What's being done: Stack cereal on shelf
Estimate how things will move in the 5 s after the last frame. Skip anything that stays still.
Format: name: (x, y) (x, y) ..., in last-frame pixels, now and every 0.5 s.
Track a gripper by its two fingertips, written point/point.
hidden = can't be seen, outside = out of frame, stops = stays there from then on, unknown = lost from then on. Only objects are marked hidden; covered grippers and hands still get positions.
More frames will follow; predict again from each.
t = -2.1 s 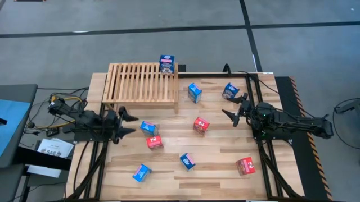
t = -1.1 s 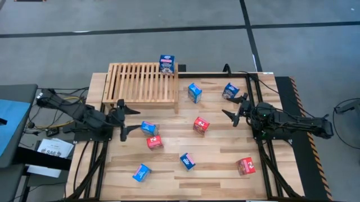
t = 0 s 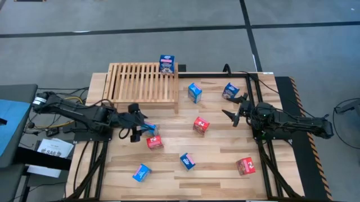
light blue cereal box: (149, 129) (149, 129) (150, 130) (149, 129) (149, 129) (145, 112) (141, 91) (139, 68) stops
robot's left gripper: (149, 118)/(149, 129) (149, 119)/(149, 132) (150, 120)/(149, 132) (150, 123)/(150, 131) (150, 122)/(150, 129) (144, 113)/(144, 120) (138, 87)/(140, 95) (139, 63)/(141, 70) (142, 60)/(142, 67) stops

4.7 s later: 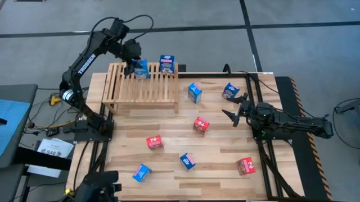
robot's left gripper: (142, 62)/(142, 68) (142, 59)/(142, 65) (142, 58)/(142, 66) (140, 54)/(141, 64) (137, 55)/(138, 65) (138, 75)/(139, 86) (145, 101)/(147, 112) (151, 121)/(154, 132) (152, 130)/(155, 144) (154, 130)/(157, 145) (156, 132)/(158, 146)

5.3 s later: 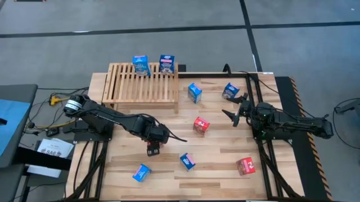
red cereal box: (155, 143) (151, 139) (147, 136) (139, 118) (133, 100) hidden (120, 67) stops
robot's left gripper: (156, 134)/(157, 144) (154, 135)/(155, 142) (147, 132)/(148, 138) (134, 114)/(135, 120) (126, 89)/(127, 96) (114, 66)/(116, 73) (117, 64)/(117, 70) (120, 64)/(120, 70) (118, 64)/(119, 69) (119, 64)/(120, 70) (118, 62)/(119, 70)

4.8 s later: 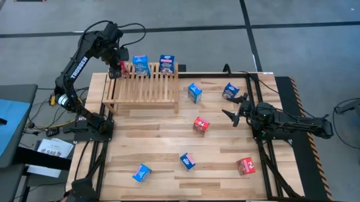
robot's left gripper: (118, 63)/(120, 70) (118, 60)/(120, 70) (117, 57)/(120, 66) (123, 62)/(127, 71) (138, 86)/(140, 96) (150, 102)/(151, 112) (151, 112)/(151, 122) (148, 118)/(148, 127) (145, 117)/(144, 126) (144, 115)/(145, 125) (143, 113)/(145, 122)

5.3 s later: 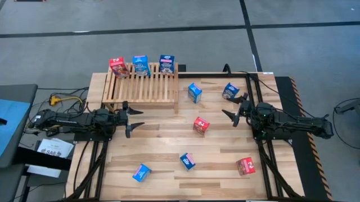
dark blue cereal box: (230, 92) (230, 92) (230, 92) (230, 92) (230, 92) (230, 92) (230, 92) (229, 92) (227, 91) (225, 91) (216, 86)
robot's right gripper: (222, 110)/(226, 99) (222, 109)/(227, 97) (222, 108)/(227, 98) (234, 89)/(240, 78) (231, 78)/(241, 69) (228, 85)/(239, 78) (227, 90)/(237, 83) (228, 95)/(237, 89) (230, 95)/(236, 91) (228, 95)/(233, 93) (216, 89)/(221, 85)

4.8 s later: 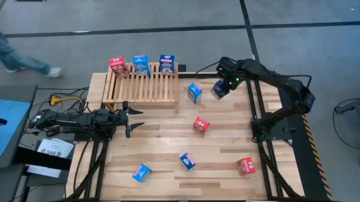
dark blue cereal box: (220, 89) (208, 81) (196, 75) (183, 75) (173, 77) (172, 77) (171, 77) (167, 76) stops
robot's right gripper: (221, 92)/(226, 89) (212, 84)/(216, 80) (202, 77)/(205, 72) (187, 74)/(190, 68) (179, 81)/(180, 74) (179, 81)/(179, 74) (178, 82)/(178, 73) (176, 83)/(177, 74) (177, 90)/(177, 81) (169, 92)/(170, 83) (169, 87)/(170, 78)

